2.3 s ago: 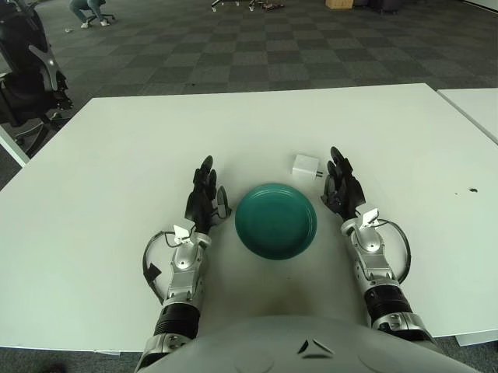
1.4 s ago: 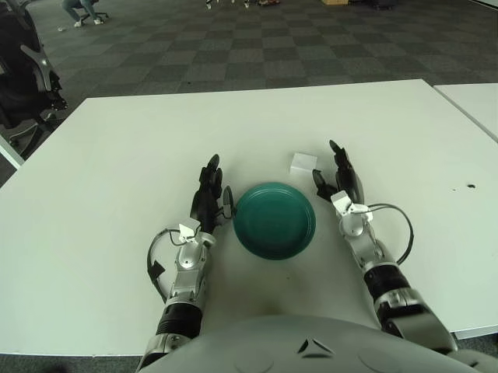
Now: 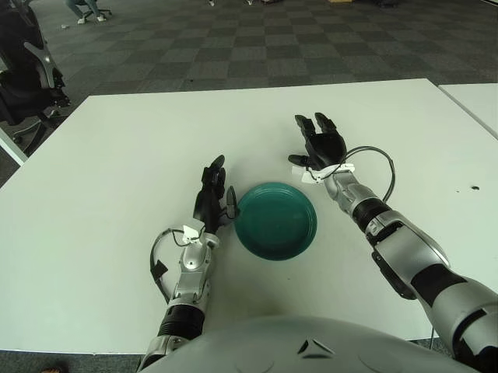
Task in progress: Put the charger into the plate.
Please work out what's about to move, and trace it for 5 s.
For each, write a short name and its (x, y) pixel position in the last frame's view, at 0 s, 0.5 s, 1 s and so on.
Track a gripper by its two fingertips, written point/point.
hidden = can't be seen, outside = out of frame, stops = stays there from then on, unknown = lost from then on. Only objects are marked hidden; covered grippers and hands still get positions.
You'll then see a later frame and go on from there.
right robot gripper: (289, 158)/(296, 116) (285, 163)/(288, 122) (286, 164)/(287, 125) (293, 162)/(295, 124) (295, 161)/(299, 124) (296, 160)/(301, 124) (296, 160)/(300, 125) (296, 164)/(299, 128) (297, 171)/(299, 135) (299, 177)/(299, 141) (299, 177)/(299, 141)

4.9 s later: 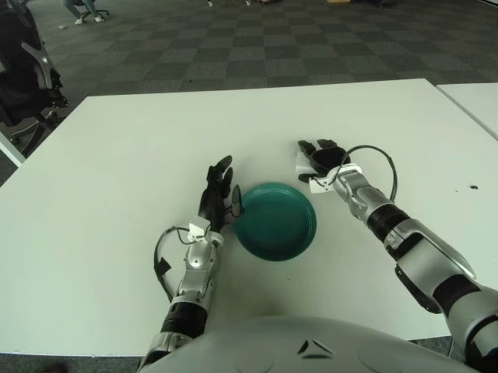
white charger: (308, 163) (307, 162) (309, 160) (312, 158) (315, 158) (315, 158) (318, 158) (323, 159) (329, 159) (329, 146) (310, 121)
right robot gripper: (299, 177)/(299, 141) (298, 175)/(300, 141) (302, 174)/(303, 141) (305, 173)/(306, 142) (306, 173)/(308, 143) (307, 172)/(309, 144) (309, 172)/(313, 144) (316, 173)/(321, 145) (322, 173)/(327, 145) (324, 162)/(326, 130) (306, 140)/(302, 105)

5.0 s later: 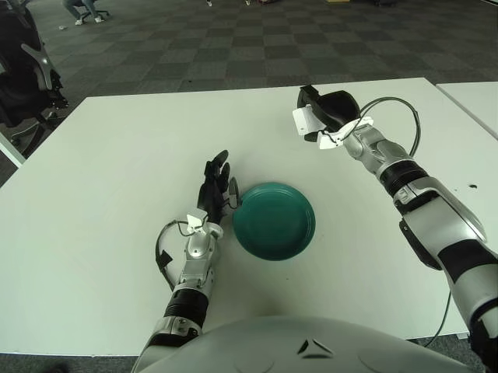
white charger: (308, 120) (288, 140) (280, 178) (276, 207) (276, 220) (274, 224) (268, 226) (267, 225) (268, 222) stops
left robot gripper: (233, 177)/(227, 150) (234, 178)/(228, 151) (233, 178)/(226, 150) (232, 179)/(225, 150) (233, 182)/(227, 153) (233, 189)/(225, 157) (229, 189)/(223, 158) (223, 186)/(216, 156) (221, 184)/(214, 154) (219, 182)/(213, 153) (214, 180)/(209, 153)
right robot gripper: (305, 138)/(300, 103) (289, 158)/(278, 125) (287, 194)/(266, 165) (288, 220)/(258, 195) (291, 231)/(256, 205) (288, 234)/(253, 207) (280, 239)/(251, 207) (279, 240)/(246, 204) (278, 235)/(245, 193) (279, 221)/(250, 171) (291, 184)/(276, 130)

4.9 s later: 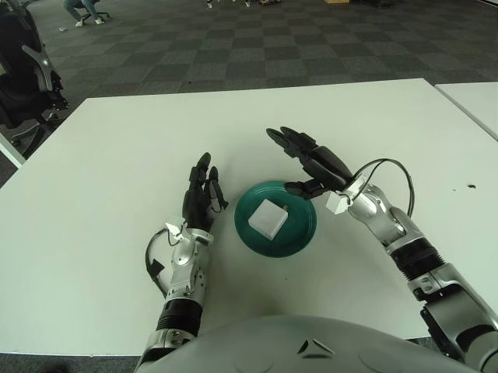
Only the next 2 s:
right robot gripper: (285, 186)/(266, 130) (318, 174)/(314, 131) (328, 171)/(325, 134) (337, 167)/(336, 137) (347, 164)/(347, 140)

